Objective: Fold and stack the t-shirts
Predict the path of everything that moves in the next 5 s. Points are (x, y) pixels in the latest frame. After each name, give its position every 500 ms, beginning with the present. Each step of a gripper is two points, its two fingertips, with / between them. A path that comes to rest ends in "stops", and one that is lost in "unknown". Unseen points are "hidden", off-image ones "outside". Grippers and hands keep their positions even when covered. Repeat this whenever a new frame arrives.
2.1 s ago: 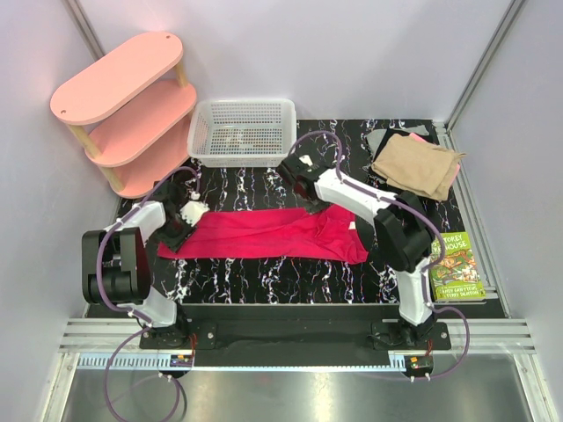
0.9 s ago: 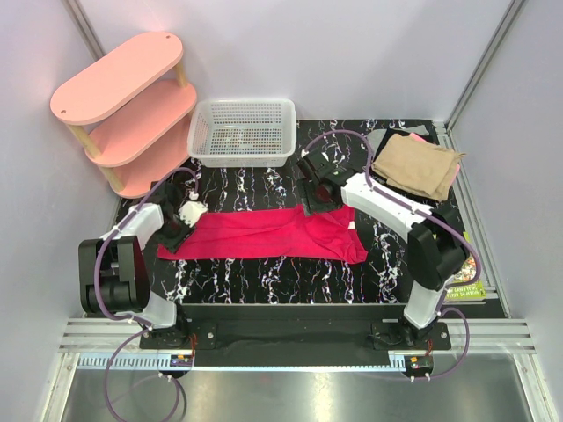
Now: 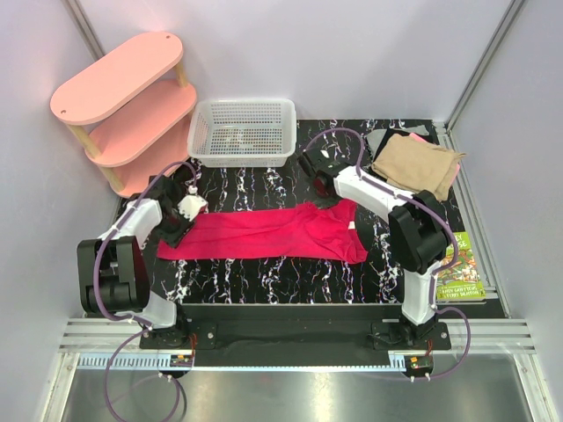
red t-shirt: (268, 233) (267, 232) (267, 232) (267, 232) (267, 232) (267, 232) (265, 234) (264, 235) (268, 230) (277, 219) (280, 213)
robot's left gripper: (170, 241)/(177, 247) (187, 235)/(193, 240) (193, 235)/(198, 239) (185, 226)/(191, 230) (175, 199)/(181, 203) (196, 236)/(200, 240) (184, 236)/(188, 240) (181, 251)/(185, 256) (184, 256)/(188, 261) (200, 250)/(204, 255) (221, 260)/(224, 264)
robot's right gripper: (327, 207)/(329, 206) (344, 190)/(357, 189) (324, 226)/(336, 230) (325, 243)/(335, 247) (326, 243)/(336, 246) (328, 243)/(337, 246) (331, 243)/(340, 246) (333, 225)/(341, 227) (334, 219)/(341, 221) (345, 188)/(352, 189) (346, 171)/(354, 172)

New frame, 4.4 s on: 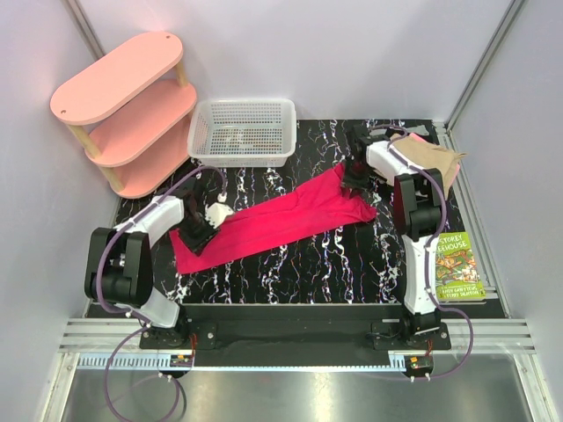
red t-shirt: (276, 220) (280, 215) (283, 209) (283, 209) (284, 209) stops
robot's left gripper: (195, 250)/(199, 255) (217, 258)/(221, 263) (224, 263)/(227, 268) (211, 242)/(215, 246) (206, 248)/(209, 252) (218, 256)/(221, 260) (221, 267)/(223, 272) (199, 216)/(200, 217) (143, 214)/(150, 214) (151, 218)/(157, 218) (149, 222)/(154, 222)
robot's right gripper: (344, 195)/(351, 197) (346, 173)/(353, 174) (346, 163)/(356, 165) (337, 176)/(348, 178) (331, 194)/(340, 196) (339, 191)/(348, 194) (334, 185)/(343, 188) (302, 167)/(331, 165) (245, 258)/(269, 239) (221, 274)/(241, 252) (208, 281)/(226, 258)

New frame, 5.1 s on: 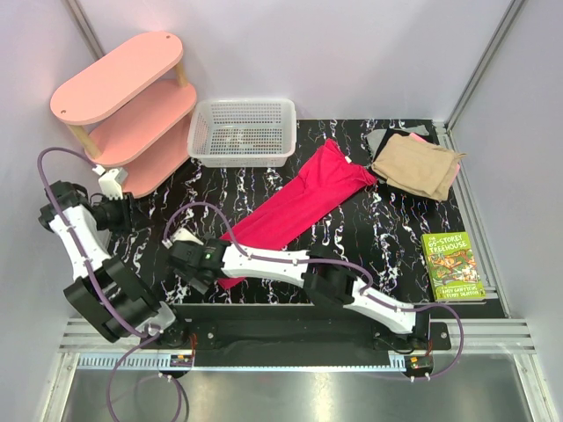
red t-shirt: (285, 214) (285, 214) (285, 214) (285, 214) (284, 223) (285, 227) (291, 225) (293, 222) (297, 216) stops
robot's left gripper: (148, 223)/(153, 222) (147, 227)/(151, 227) (146, 228)/(150, 228) (145, 229)/(149, 229) (145, 230)/(149, 230) (147, 229)/(150, 229) (148, 228)/(151, 228) (150, 229)/(154, 229) (152, 228)/(156, 228) (153, 228)/(157, 228) (155, 231)/(159, 232)
robot's right gripper: (206, 281)/(225, 259) (212, 271)/(226, 255) (212, 269)/(223, 259) (220, 265)/(221, 264) (226, 277)/(226, 277) (216, 290)/(216, 290) (256, 256)/(256, 256) (266, 241)/(266, 241) (283, 223)/(283, 223) (286, 224)/(297, 219) (283, 196)/(308, 185)

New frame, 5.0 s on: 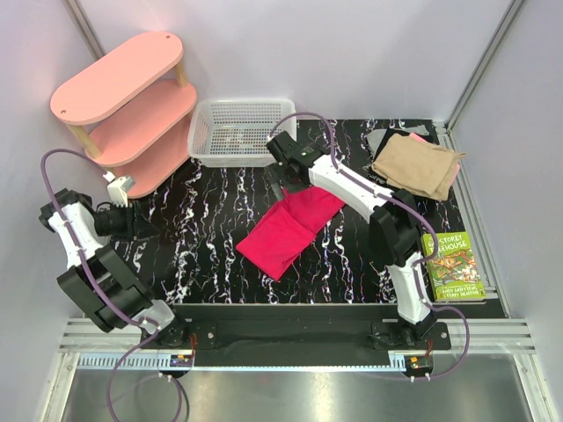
red t-shirt: (297, 216) (297, 216) (297, 216) (297, 216) (297, 216) (295, 219) (278, 236) (271, 245) (277, 236) (282, 229) (285, 225)
robot's right gripper: (284, 197)/(309, 186) (254, 260)/(271, 235) (255, 273)/(269, 249) (254, 271)/(268, 252) (263, 261)/(268, 255) (265, 261)/(265, 261) (236, 282)/(236, 282) (233, 271)/(233, 271) (276, 227)/(276, 227) (292, 217)/(298, 215) (303, 200)/(330, 192)

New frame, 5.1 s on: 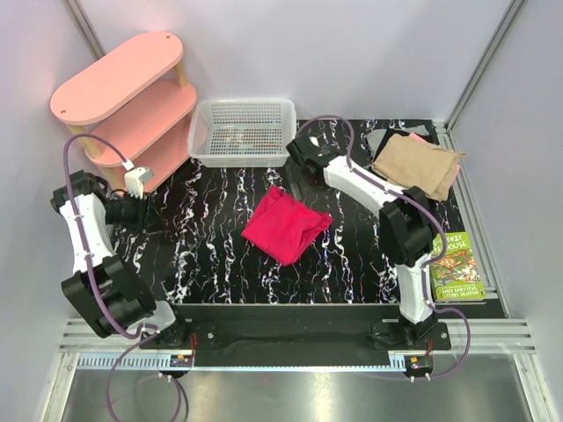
red t-shirt: (285, 225) (285, 225) (285, 225) (285, 225) (285, 225) (285, 225) (286, 226) (282, 229) (279, 230) (277, 229) (312, 191)
robot's left gripper: (165, 226)/(168, 227) (173, 229)/(177, 231) (179, 231)/(183, 233) (230, 239)/(232, 242) (254, 250)/(256, 252) (270, 256)/(272, 258) (264, 255)/(265, 257) (247, 241)/(249, 243) (246, 240)/(248, 241) (243, 242)/(245, 243) (212, 219)/(214, 220)
robot's right gripper: (304, 197)/(331, 189) (268, 203)/(289, 210) (278, 229)/(296, 242) (284, 180)/(299, 193) (299, 194)/(314, 207) (297, 193)/(311, 205) (288, 204)/(301, 216) (280, 226)/(293, 236) (281, 235)/(285, 238) (283, 236)/(283, 236) (320, 179)/(320, 179)

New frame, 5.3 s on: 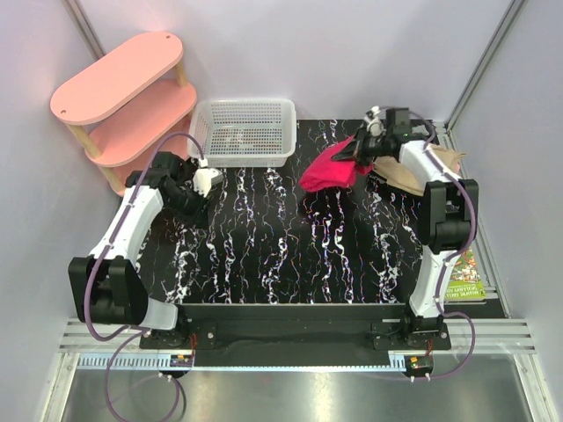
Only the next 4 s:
red t-shirt: (336, 166) (399, 140) (411, 146) (413, 154) (414, 162) stops
robot's left gripper: (206, 226)/(208, 228) (198, 229)/(201, 231) (195, 229)/(198, 231) (195, 230)/(197, 232) (195, 230)/(198, 232) (197, 230)/(200, 232) (194, 226)/(197, 227) (186, 200)/(191, 202) (182, 208)/(187, 209)
robot's right gripper: (333, 161)/(333, 161) (395, 130)/(395, 130) (414, 138)/(414, 138) (418, 168)/(421, 176) (437, 168)/(454, 191) (403, 125)/(416, 147) (397, 142)/(408, 164) (342, 115)/(367, 123) (351, 196)/(376, 199)

